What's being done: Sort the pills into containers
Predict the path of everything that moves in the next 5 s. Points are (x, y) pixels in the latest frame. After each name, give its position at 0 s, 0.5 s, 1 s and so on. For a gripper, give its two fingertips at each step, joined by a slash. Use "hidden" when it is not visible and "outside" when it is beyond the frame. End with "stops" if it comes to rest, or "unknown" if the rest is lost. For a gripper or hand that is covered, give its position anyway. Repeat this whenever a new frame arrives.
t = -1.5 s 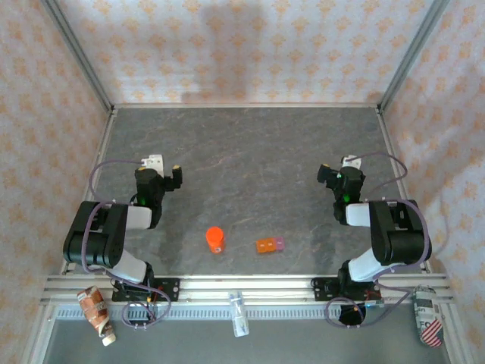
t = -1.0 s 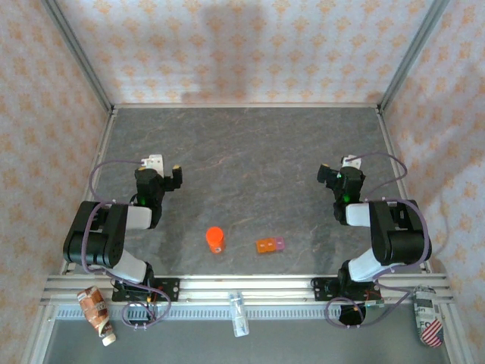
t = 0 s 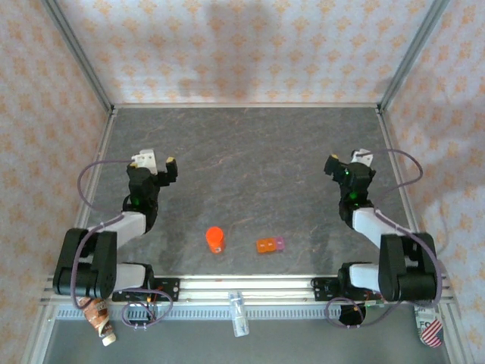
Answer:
orange and pink pill organizer: (270, 245) (270, 245) (270, 245) (270, 245) hidden (277, 235) (279, 233) (282, 230) hidden hidden hidden
robot's left gripper: (141, 161)/(168, 159) (128, 144)/(155, 136) (157, 164)/(181, 157) (161, 168)/(184, 160) stops
robot's right gripper: (336, 157)/(362, 166) (334, 146)/(355, 159) (279, 208)/(302, 207) (270, 240)/(295, 230) (259, 252)/(283, 236) (267, 247)/(291, 233) (274, 216)/(300, 210) (277, 222)/(301, 219) (278, 236)/(297, 232) stops

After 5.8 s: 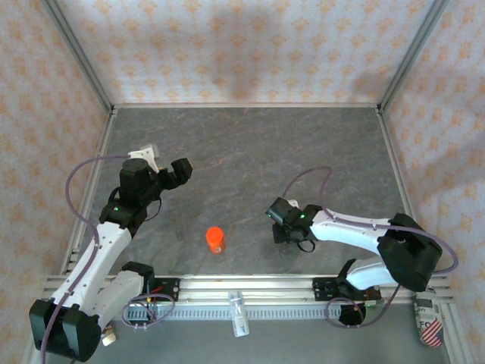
orange and pink pill organizer: hidden hidden (254, 183) (250, 184) (251, 186) (256, 187) (257, 187) (257, 186) (259, 188) (263, 189) (271, 190)
robot's left gripper: (164, 169)/(187, 162) (164, 169)/(187, 161) (179, 159)/(197, 150) (205, 160)/(218, 151) (230, 176)/(241, 168) (241, 179)/(252, 171) (246, 180)/(256, 170) (248, 181)/(257, 171) (249, 179)/(259, 170) (252, 169)/(260, 159) (243, 182)/(252, 172)
robot's right gripper: (280, 234)/(295, 232) (283, 233)/(292, 232) (262, 198)/(271, 196) (246, 192)/(254, 190) (251, 193)/(259, 191) (254, 195)/(263, 193) (254, 194)/(263, 192) (253, 192)/(262, 190) (254, 192)/(263, 190) (260, 198)/(268, 197) (268, 197)/(276, 194)

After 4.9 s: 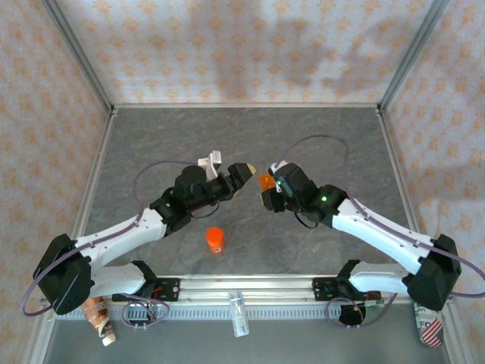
robot's left gripper: (245, 180)/(255, 170) (245, 187)/(252, 176) (254, 192)/(262, 182) (258, 188)/(266, 178) (257, 187)/(265, 177) (258, 186)/(266, 176) (260, 185)/(268, 174) (263, 179)/(270, 170) (254, 177)/(260, 170) (250, 187)/(257, 179) (252, 187)/(259, 179)

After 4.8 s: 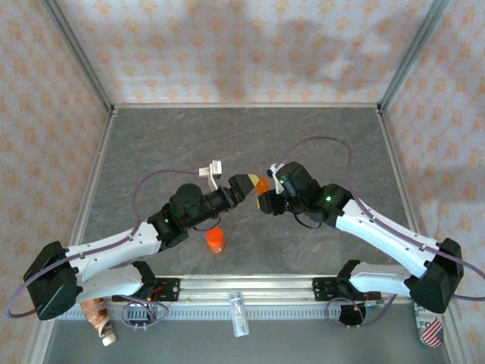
robot's left gripper: (250, 187)/(258, 179) (254, 188)/(262, 180) (256, 185)/(264, 176) (252, 188)/(262, 179) (255, 183)/(264, 174) (255, 184)/(265, 175) (258, 183)/(268, 173) (260, 181)/(270, 171) (255, 170)/(264, 159) (196, 160)/(212, 145) (194, 164)/(211, 150)
robot's right gripper: (262, 200)/(270, 198) (261, 199)/(269, 196) (261, 199)/(269, 196) (261, 199)/(269, 196) (261, 199)/(269, 197) (262, 200)/(270, 197) (263, 199)/(272, 197) (264, 198)/(272, 196) (265, 200)/(274, 198) (259, 206)/(267, 203) (255, 210)/(263, 206)

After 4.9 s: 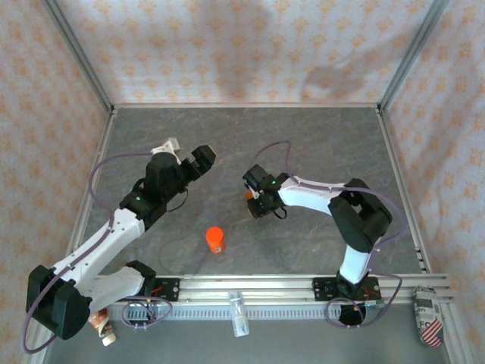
robot's left gripper: (194, 164)/(211, 150) (193, 165)/(211, 152) (194, 160)/(214, 147) (197, 149)/(223, 147) (225, 174)/(244, 188) (231, 179)/(249, 195) (235, 186)/(251, 203) (238, 187)/(254, 203) (239, 183)/(255, 199) (232, 176)/(249, 191) (229, 171)/(247, 185)
robot's right gripper: (256, 210)/(263, 206) (254, 211)/(270, 202) (268, 204)/(286, 196) (273, 191)/(294, 188) (270, 192)/(289, 195) (268, 191)/(286, 195) stops

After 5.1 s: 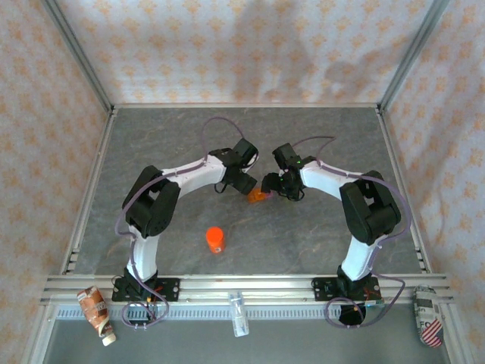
robot's left gripper: (229, 172)/(247, 185) (231, 168)/(249, 181) (219, 149)/(244, 159) (194, 164)/(221, 169) (184, 168)/(212, 170) (183, 171)/(211, 172) (167, 171)/(194, 165) (140, 170)/(163, 153) (142, 172)/(164, 155) (144, 172)/(166, 155) (147, 172)/(169, 155)
robot's right gripper: (267, 190)/(285, 194) (267, 189)/(285, 193) (265, 184)/(284, 188) (248, 200)/(267, 204) (239, 197)/(257, 201) (236, 195)/(254, 199) (234, 189)/(259, 191) (207, 217)/(234, 208) (201, 237)/(225, 223) (205, 237)/(224, 227) (207, 236)/(221, 230)

